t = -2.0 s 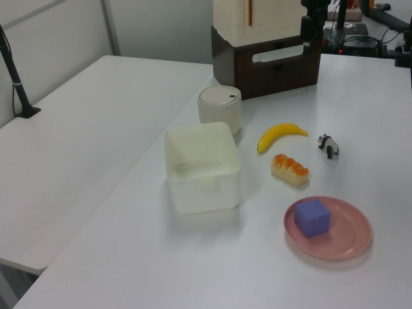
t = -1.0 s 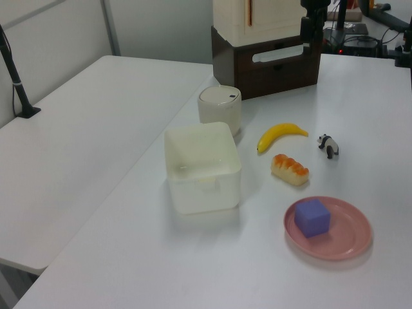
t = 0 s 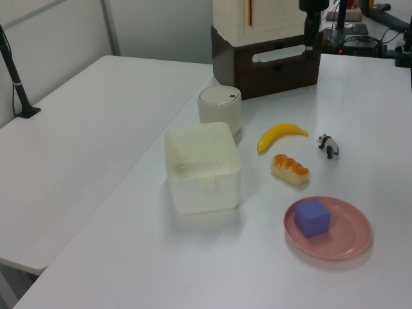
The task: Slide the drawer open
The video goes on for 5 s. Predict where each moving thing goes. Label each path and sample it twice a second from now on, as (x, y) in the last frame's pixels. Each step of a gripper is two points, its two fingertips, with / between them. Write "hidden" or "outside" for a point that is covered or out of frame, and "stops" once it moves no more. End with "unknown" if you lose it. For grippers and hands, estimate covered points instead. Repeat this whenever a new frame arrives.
gripper: (313, 42)/(309, 56) (313, 43)/(310, 56) (304, 48)/(304, 62) (295, 55)/(297, 68) (287, 56)/(292, 70) (287, 52)/(296, 66) (286, 52)/(295, 67) (282, 52)/(290, 68) (280, 48)/(287, 66) stops

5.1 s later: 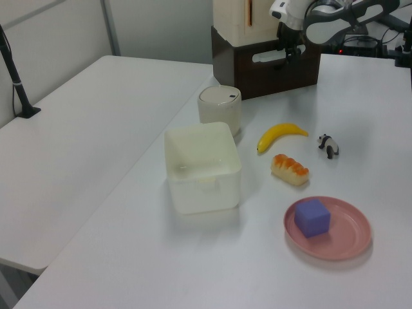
gripper: (280, 49)/(286, 63) (281, 53)/(287, 66) (280, 55)/(283, 61) (280, 56)/(282, 61) (281, 57)/(282, 60) (280, 58)/(281, 61) (282, 60)/(283, 62) (285, 62)/(286, 65) (287, 64)/(288, 67) stops

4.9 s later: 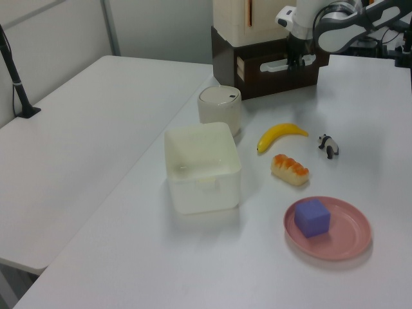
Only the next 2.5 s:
gripper: (289, 66)/(290, 70) (284, 66)/(288, 79) (285, 66)/(289, 83) (288, 59)/(290, 75) (293, 51)/(289, 66) (303, 47)/(294, 58)

